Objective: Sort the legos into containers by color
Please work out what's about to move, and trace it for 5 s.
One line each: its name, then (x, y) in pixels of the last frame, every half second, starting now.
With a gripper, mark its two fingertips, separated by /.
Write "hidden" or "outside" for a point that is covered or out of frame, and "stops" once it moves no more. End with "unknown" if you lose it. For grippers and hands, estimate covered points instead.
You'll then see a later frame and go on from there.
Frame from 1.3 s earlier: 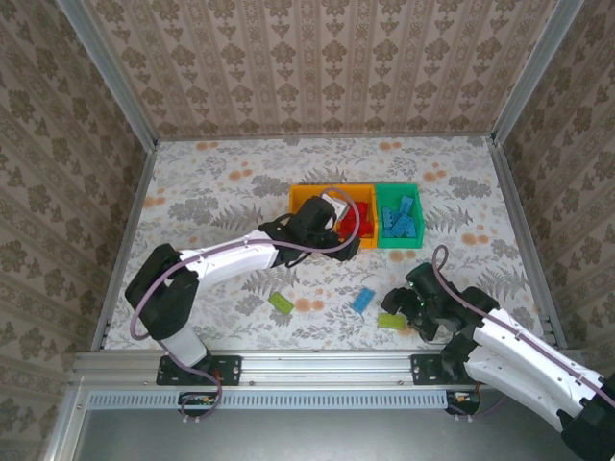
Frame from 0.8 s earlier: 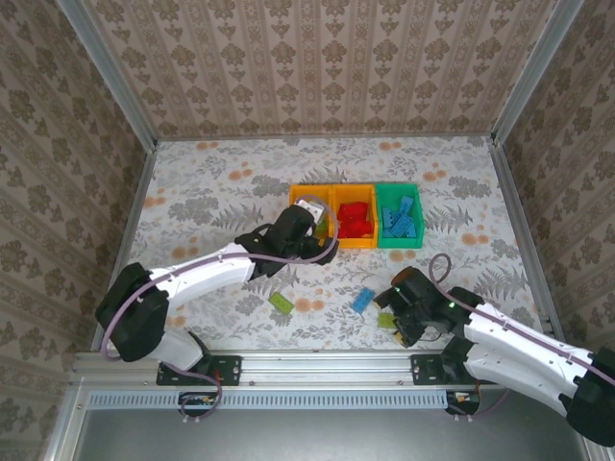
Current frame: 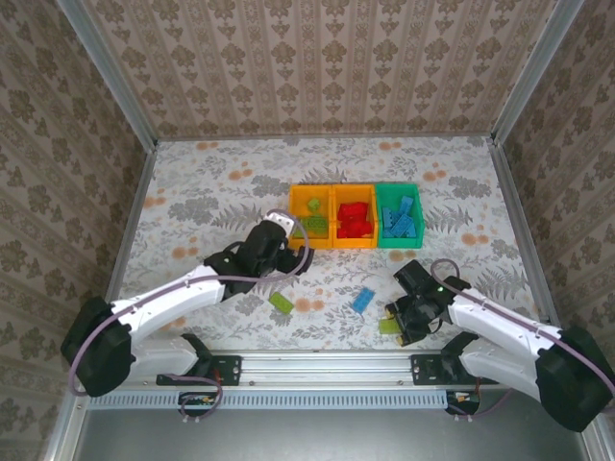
lime green lego brick: (392, 326) (364, 286) (335, 247) (313, 215) (316, 216) stops
lime green lego brick: (281, 303) (281, 303) (281, 303) (281, 303) (281, 303) (281, 303) (281, 303) (281, 304) (287, 290) (296, 252) (298, 220)
robot's left gripper: (274, 237)/(306, 249) (246, 251)/(280, 258) (242, 275)/(275, 277) (254, 289)/(286, 297) (257, 298)/(290, 301) (258, 309)/(290, 297) (264, 308)/(286, 295) (270, 304)/(283, 297) (274, 296)/(284, 291) (291, 247)/(302, 243) (287, 207)/(298, 204)
robot's right gripper: (391, 318)/(399, 337) (385, 283)/(392, 292) (319, 209)/(329, 211) (307, 207)/(318, 208) (302, 203)/(322, 205) (310, 193)/(333, 194) (353, 210)/(377, 213) (368, 230)/(393, 231) (377, 245)/(402, 247) (375, 271)/(399, 273) (367, 280)/(391, 282)

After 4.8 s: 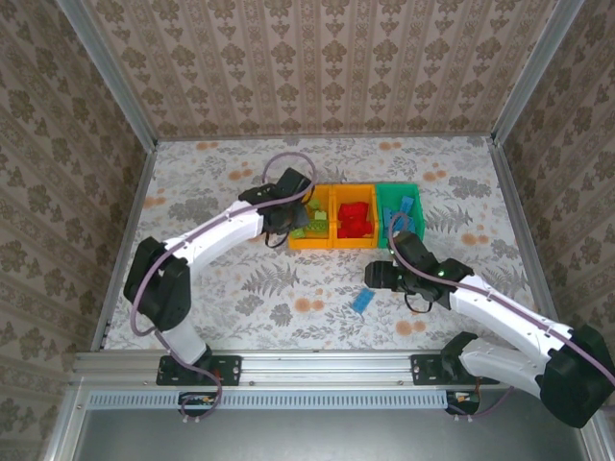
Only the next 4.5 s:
lime green lego brick: (296, 227) (302, 210) (304, 210) stops
blue lego brick: (363, 300) (363, 300) (363, 300) (369, 277) (395, 229) (403, 219) stops
robot's left gripper: (287, 222)/(298, 219) (291, 201)/(303, 199) (288, 199)/(311, 197) (264, 203)/(298, 201) (240, 229)/(275, 228) (222, 235)/(257, 233) (187, 239)/(224, 237) (165, 245)/(200, 238) (185, 227)/(217, 225) (187, 221)/(220, 220)
robot's right gripper: (370, 275)/(394, 277) (361, 286)/(386, 291) (352, 294)/(376, 300) (363, 288)/(372, 289) (399, 202)/(408, 202) (388, 195)/(416, 197) (407, 206)/(443, 206) (415, 219)/(449, 220) (412, 215)/(446, 215) (412, 215)/(446, 215)

